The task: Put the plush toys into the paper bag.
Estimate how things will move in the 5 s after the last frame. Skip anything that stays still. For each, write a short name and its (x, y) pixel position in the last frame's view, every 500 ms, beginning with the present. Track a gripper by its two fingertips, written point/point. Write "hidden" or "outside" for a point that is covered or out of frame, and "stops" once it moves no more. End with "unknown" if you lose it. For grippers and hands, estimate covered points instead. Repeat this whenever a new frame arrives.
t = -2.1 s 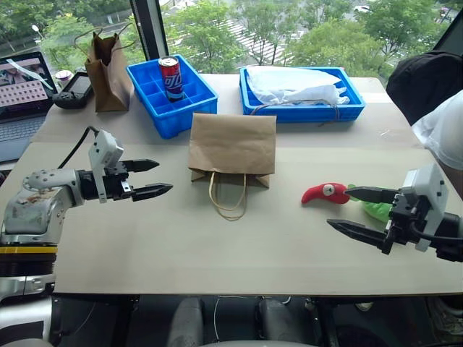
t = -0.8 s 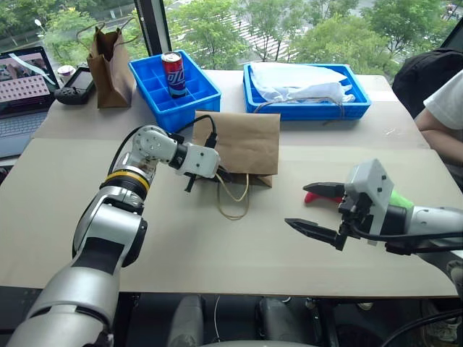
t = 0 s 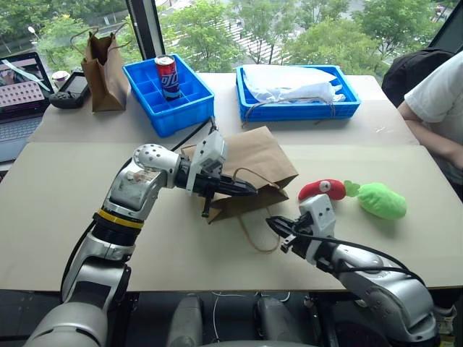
brown paper bag: (242, 172) (245, 171) (241, 165) (239, 162) (237, 160) (239, 162) (242, 164) stops
red chili plush toy: (328, 191) (328, 191) (328, 191) (328, 191) (328, 191) (305, 187) (282, 183) (259, 181) (237, 172) (228, 175) (228, 178)
left gripper: (258, 190)/(257, 194) (264, 174)/(263, 177) (248, 132)/(247, 134) (242, 114)/(241, 116) (248, 127)/(247, 129) (251, 131)/(251, 134) (255, 136)/(254, 138) (256, 138)/(256, 140) (257, 139)/(257, 141) (257, 139)/(257, 141) (260, 141)/(260, 143)
right gripper: (268, 218)/(265, 220) (255, 200)/(252, 202) (253, 199)/(250, 201) (272, 193)/(265, 200) (362, 168)/(336, 189) (330, 172)/(312, 187) (297, 176)/(287, 184) (266, 180)/(262, 184) (264, 169)/(257, 179) (337, 170)/(318, 193) (384, 199)/(377, 207)

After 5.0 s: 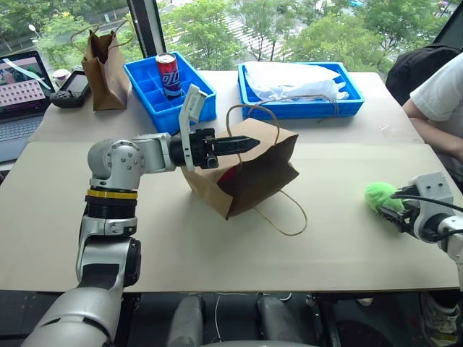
brown paper bag: (242, 167) (244, 167) (245, 166) (245, 165) (245, 166) (245, 167) (244, 164) (245, 158) (242, 162) (237, 181) (241, 181)
green vegetable plush toy: (387, 200) (353, 171) (284, 170) (250, 172) (245, 179) (240, 185) (234, 181) hidden hidden hidden (232, 185)
left gripper: (260, 141)/(260, 143) (262, 142)/(261, 144) (262, 141)/(261, 143) (263, 141)/(262, 144) (263, 142)/(262, 144) (263, 143)/(262, 145) (250, 131)/(249, 134) (224, 106)/(224, 108) (226, 117)/(226, 120) (217, 124)/(217, 130) (172, 117)/(176, 135)
right gripper: (384, 199)/(377, 207) (362, 170)/(358, 176) (290, 167)/(285, 174) (259, 174)/(254, 180) (272, 196)/(268, 201) (285, 218)/(281, 221) (291, 171)/(287, 173) (292, 97)/(288, 101) (289, 111)/(286, 115) (293, 131)/(290, 136) (327, 128)/(322, 140)

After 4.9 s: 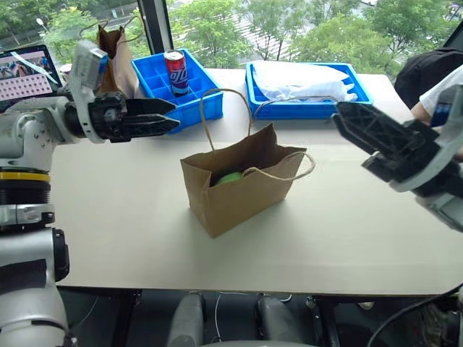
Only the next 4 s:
brown paper bag: (241, 181) (239, 180) (236, 178) (240, 177) (248, 177) (260, 176) (262, 188) stops
green vegetable plush toy: (232, 186) (231, 184) hidden hidden hidden hidden hidden hidden (242, 189)
left gripper: (176, 106)/(181, 124) (152, 158)/(156, 181) (180, 168)/(188, 194) (196, 171)/(203, 192) (208, 165)/(212, 176) (222, 158)/(224, 161) (227, 169)/(229, 172) (215, 171)/(216, 177) (194, 150)/(191, 171)
right gripper: (337, 103)/(331, 117) (287, 229)/(285, 232) (237, 194)/(235, 197) (236, 194)/(233, 196) (250, 207)/(248, 209) (279, 231)/(276, 233) (327, 240)/(325, 243) (328, 231)/(325, 234) (325, 231)/(322, 234)

